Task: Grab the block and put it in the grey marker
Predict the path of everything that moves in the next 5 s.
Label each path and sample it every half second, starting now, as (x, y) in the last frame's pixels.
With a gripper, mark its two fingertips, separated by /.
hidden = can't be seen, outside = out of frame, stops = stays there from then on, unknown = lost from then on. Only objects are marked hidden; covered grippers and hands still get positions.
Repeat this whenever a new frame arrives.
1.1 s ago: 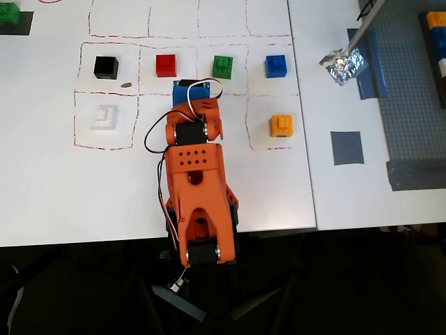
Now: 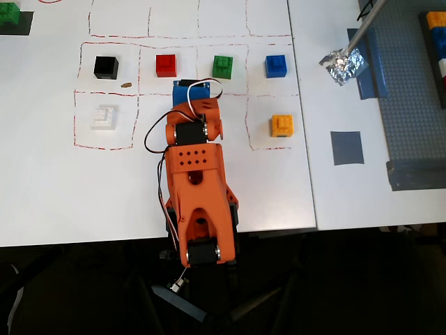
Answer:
gripper: (189, 86)/(189, 86) (189, 86)/(189, 86) (184, 99)/(184, 99) (194, 81)/(197, 80) (216, 76)/(219, 76) (218, 72)/(240, 72) (219, 72)/(252, 73) (213, 79)/(241, 80) (213, 75)/(231, 75) (211, 72)/(231, 70) (260, 100)/(281, 99)

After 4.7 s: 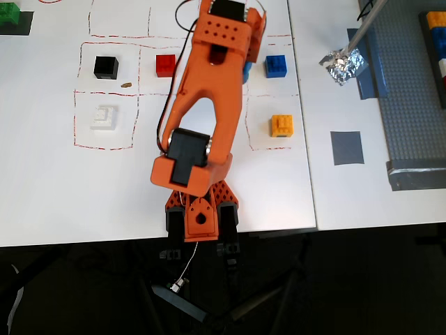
gripper: (229, 79)/(249, 77) (282, 106)/(302, 106) (331, 130)/(351, 130) (350, 147)/(371, 146) (345, 157)/(365, 156) (333, 161)/(358, 160) (337, 147)/(377, 151) (266, 102)/(291, 105) (215, 74)/(218, 74) (201, 79)/(201, 79) (192, 96)/(192, 96)

